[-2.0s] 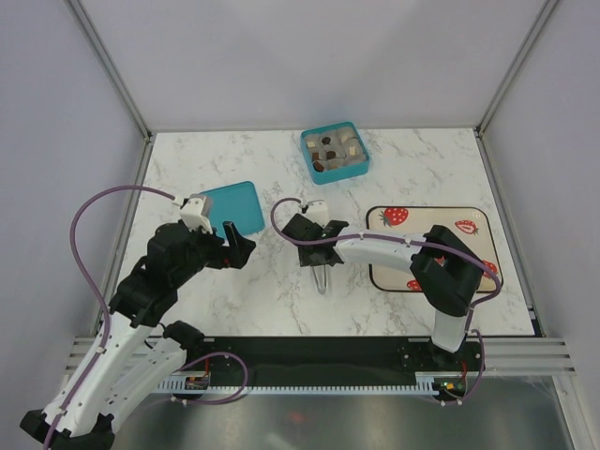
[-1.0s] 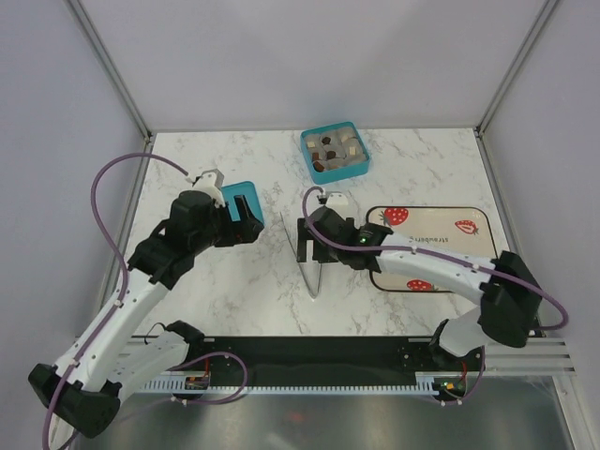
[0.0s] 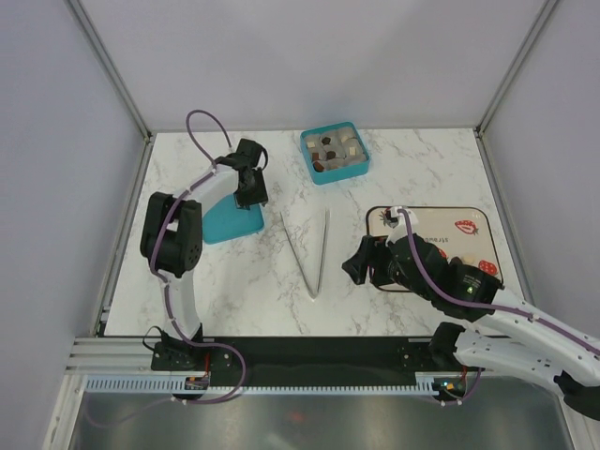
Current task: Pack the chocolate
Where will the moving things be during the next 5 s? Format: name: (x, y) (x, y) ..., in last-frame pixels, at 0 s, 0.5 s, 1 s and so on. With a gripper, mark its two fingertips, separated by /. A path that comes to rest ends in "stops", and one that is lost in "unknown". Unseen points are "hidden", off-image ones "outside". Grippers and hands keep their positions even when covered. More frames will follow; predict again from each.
teal box lid: (230, 212) (229, 210) (227, 198) (248, 213) (257, 230) (262, 237) (258, 239) (251, 240) (254, 227) (293, 165) (307, 130)
robot's left gripper: (250, 208)/(263, 204) (261, 211)/(262, 211) (256, 198)/(256, 198) (268, 222)/(268, 222) (270, 242)/(270, 242) (274, 243)/(274, 243) (272, 248)/(272, 248) (272, 220)/(277, 219) (242, 162)/(264, 154) (204, 180)/(233, 168) (231, 241)/(256, 234)
robot's right gripper: (343, 265)/(367, 261) (348, 271)/(372, 267) (337, 243)/(357, 237) (318, 240)/(338, 214) (303, 233)/(304, 204) (281, 244)/(272, 221) (272, 239)/(267, 230) (274, 239)/(273, 236) (273, 226)/(274, 223) (316, 180)/(319, 179) (318, 147)/(321, 148)

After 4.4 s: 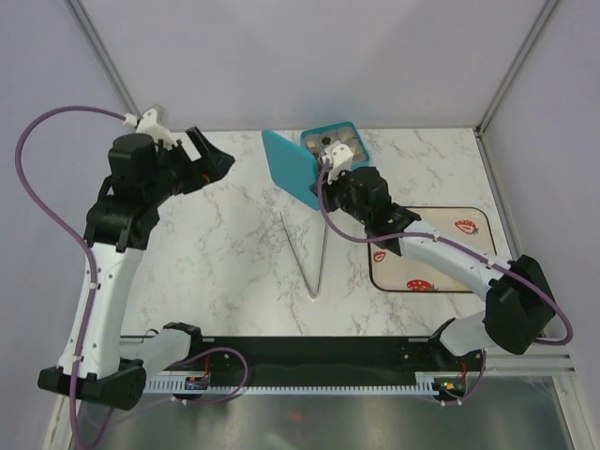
teal box lid: (292, 170) (304, 133) (330, 110) (330, 120) (333, 132) (330, 138) (330, 142) (333, 143) (335, 143) (335, 141) (335, 138)
robot's left gripper: (203, 169)/(233, 157) (230, 238)/(255, 230) (230, 247)/(255, 243) stops
robot's right gripper: (312, 186)/(314, 185) (315, 151)/(318, 152) (335, 130)/(337, 132) (333, 136)/(334, 137) (335, 145)/(336, 147) (335, 153)/(335, 155) (336, 158)/(336, 160) (338, 158)/(339, 160) (340, 157)/(340, 159) (339, 154)/(340, 156) (341, 149)/(341, 151)

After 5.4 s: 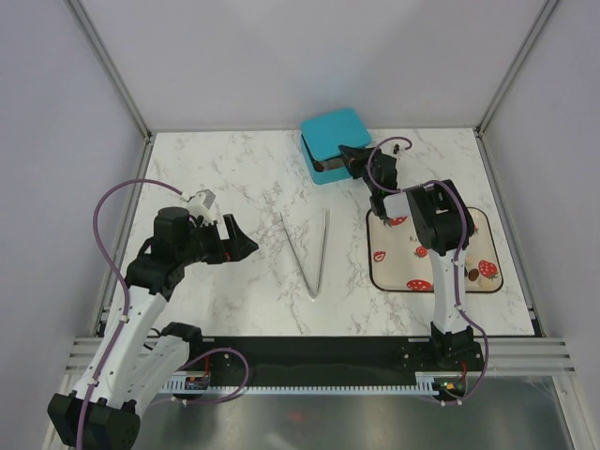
teal box lid: (336, 134) (335, 142) stops
robot's left gripper: (231, 247)/(256, 245) (231, 247)/(256, 245) (231, 247)/(256, 245) (231, 247)/(256, 245) (231, 247)/(256, 245) (229, 247)/(255, 244) (229, 246)/(254, 244) (229, 247)/(255, 244) (231, 245)/(256, 240) (249, 202)/(270, 192) (264, 178)/(282, 168)
robot's right gripper: (341, 148)/(341, 150) (342, 159)/(342, 161) (342, 157)/(343, 159) (343, 157)/(343, 159) (346, 158)/(347, 163) (349, 171)/(351, 179) (344, 130)/(350, 135) (345, 150)/(352, 153) (346, 152)/(356, 156) (356, 123)/(377, 126) (352, 142)/(369, 145)

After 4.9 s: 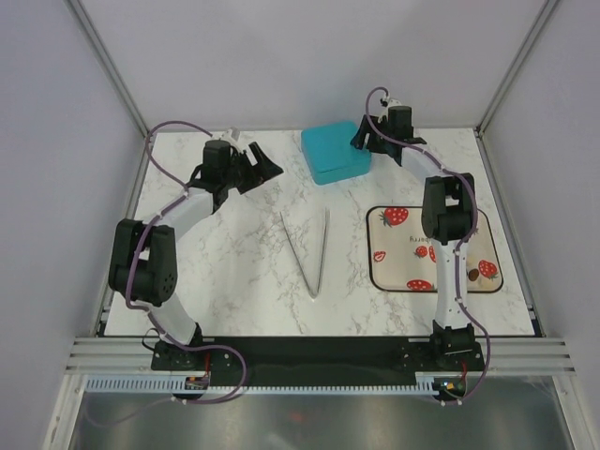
teal box lid: (336, 146) (331, 151) (316, 161) (310, 166) stops
teal chocolate box: (335, 153) (331, 157) (316, 169) (310, 174) stops
robot's left gripper: (263, 180)/(282, 170) (266, 175)/(284, 165) (277, 174)/(291, 167) (281, 178)/(286, 175) (281, 177)/(285, 175) (280, 180)/(286, 177) (280, 182)/(287, 179) (281, 178)/(284, 177) (281, 178)/(283, 177) (282, 180)/(287, 178) (280, 171)/(290, 167)
robot's right gripper: (353, 143)/(370, 145) (347, 150)/(361, 152) (332, 167)/(341, 169) (336, 171)/(342, 172) (339, 170)/(342, 170) (339, 170)/(342, 171) (336, 170)/(342, 171) (337, 168)/(342, 169) (337, 168)/(342, 169) (330, 166)/(336, 166) (332, 154)/(346, 155)

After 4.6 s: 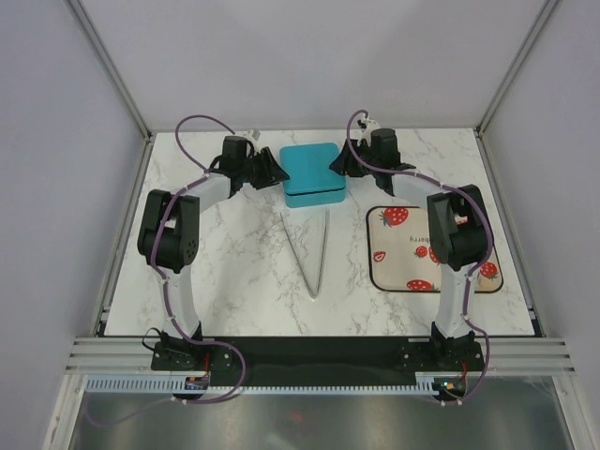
robot's left gripper: (279, 181)/(289, 177) (282, 169)/(291, 166) (284, 174)/(289, 172) (284, 175)/(289, 173) (283, 176)/(288, 174) (283, 178)/(289, 176) (285, 176)/(291, 173) (285, 176)/(292, 173) stops

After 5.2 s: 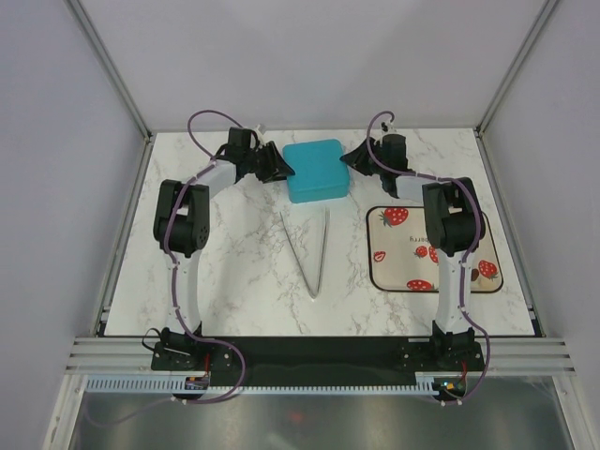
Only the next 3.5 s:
robot's left gripper: (287, 178)/(295, 174) (287, 177)/(295, 172) (288, 176)/(295, 172) (288, 176)/(295, 172) (291, 171)/(298, 167) (272, 169)/(292, 158) (254, 174)/(276, 170) (242, 208)/(263, 214)
robot's right gripper: (342, 162)/(346, 164) (345, 159)/(353, 164) (350, 142)/(351, 142) (339, 154)/(340, 155) (335, 143)/(336, 143) (332, 130)/(349, 139) (356, 146)/(382, 150) (378, 197)/(405, 198)

